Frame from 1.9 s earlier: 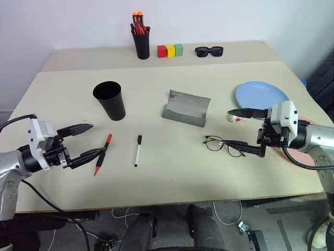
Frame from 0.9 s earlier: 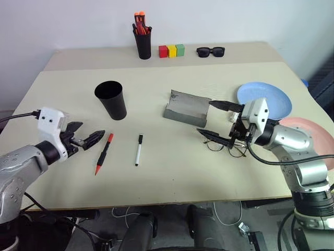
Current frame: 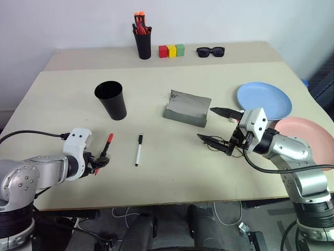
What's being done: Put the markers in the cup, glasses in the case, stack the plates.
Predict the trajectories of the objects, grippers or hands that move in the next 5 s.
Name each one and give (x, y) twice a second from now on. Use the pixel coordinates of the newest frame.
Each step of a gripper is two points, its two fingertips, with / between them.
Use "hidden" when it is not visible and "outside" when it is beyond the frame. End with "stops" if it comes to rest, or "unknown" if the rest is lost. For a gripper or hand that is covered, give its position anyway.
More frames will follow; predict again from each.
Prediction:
red and black marker: (103, 154) (117, 141) (117, 58) (89, 47) (109, 82) (117, 100) (117, 98) (117, 98) (117, 98) hidden hidden
white marker with black cap: (138, 150) (138, 150) (138, 150) (138, 150) (138, 150) (138, 150) (138, 149) (139, 144) (139, 139) hidden hidden
left gripper: (98, 157)/(110, 159) (115, 143)/(119, 145) (115, 64)/(120, 66) (89, 52)/(93, 53) (94, 68)/(106, 71) (99, 74)/(123, 81) (128, 112)/(151, 117) (134, 119)/(148, 122) (140, 127)/(146, 127) (130, 88)/(138, 90) (111, 75)/(122, 77)
right gripper: (210, 109)/(197, 134) (210, 111)/(197, 136) (213, 108)/(202, 127) (213, 104)/(201, 125) (212, 102)/(199, 124) (210, 101)/(198, 124) (208, 102)/(195, 124) (208, 102)/(195, 124) (209, 102)/(196, 124) stops

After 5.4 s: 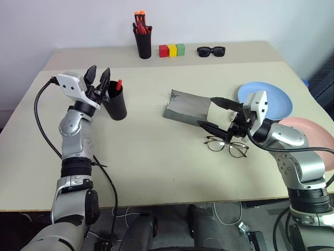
gray glasses case: (187, 108) (187, 108) (187, 108) (187, 111) (178, 115) (166, 131) (165, 135) stops
thin-rimmed eyeglasses: (226, 146) (226, 146) (226, 146) (226, 146) (226, 146) (226, 146) (226, 146) (226, 146) (226, 146) (217, 139) (196, 121)
left gripper: (95, 65)/(109, 67) (130, 79)/(146, 89) (177, 97)/(185, 115) (183, 117)/(188, 125) (178, 123)/(181, 127) (165, 139)/(167, 144) (168, 121)/(169, 136) (150, 116)/(151, 138) (133, 120)/(135, 146) (130, 121)/(133, 147) (124, 122)/(127, 147)
right gripper: (210, 99)/(197, 121) (212, 96)/(198, 118) (215, 94)/(199, 114) (220, 94)/(202, 114) (221, 93)/(203, 113) (219, 92)/(202, 112) (229, 108)/(216, 131) (231, 123)/(222, 143) (230, 131)/(224, 145) (222, 128)/(217, 137) (199, 114)/(197, 118)

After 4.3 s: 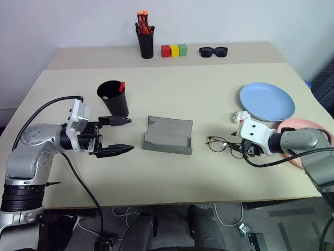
gray glasses case: (165, 135) (165, 135) (165, 135) (165, 135) (165, 135) (165, 136) (165, 137) (165, 138) (164, 147) (163, 150) (163, 150)
thin-rimmed eyeglasses: (226, 146) (204, 128) (183, 117) (163, 133) (165, 139) (166, 142) (166, 142) (166, 142) (165, 144) hidden hidden
left gripper: (133, 121)/(135, 146) (126, 122)/(129, 147) (121, 123)/(126, 148) (123, 128)/(127, 152) (123, 126)/(128, 150) (130, 122)/(135, 143) (148, 119)/(150, 130) (165, 115)/(165, 117) (160, 121)/(163, 126) (157, 107)/(163, 120) (152, 102)/(158, 122)
right gripper: (231, 134)/(225, 145) (208, 119)/(205, 126) (186, 111)/(185, 114) (164, 127)/(163, 130) (168, 121)/(163, 135) (176, 113)/(167, 135) (190, 108)/(179, 130) (204, 103)/(191, 124) (206, 100)/(192, 122) (234, 104)/(216, 122) (278, 124)/(258, 136)

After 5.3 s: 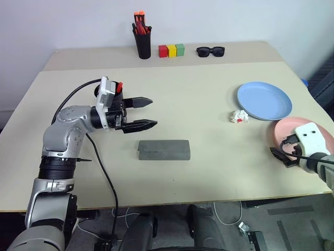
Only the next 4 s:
pink plate: (306, 143) (324, 135) (280, 86) (272, 91) (264, 95) (260, 97) stops
crumpled paper ball: (239, 116) (239, 116) (239, 116) (237, 116) (235, 115) (240, 110) (256, 96) (264, 88) (266, 86)
left gripper: (153, 101)/(158, 122) (150, 101)/(156, 122) (147, 97)/(154, 119) (145, 98)/(152, 120) (143, 99)/(150, 120) (141, 99)/(149, 120) (141, 98)/(150, 120) (133, 106)/(141, 127) (123, 122)/(130, 141)
right gripper: (286, 138)/(270, 148) (297, 134)/(296, 137) (262, 97)/(260, 100) (251, 102)/(245, 106) (240, 107)/(229, 113) (240, 105)/(231, 109) (258, 89)/(245, 94) (235, 102)/(226, 116) (201, 120)/(198, 142)

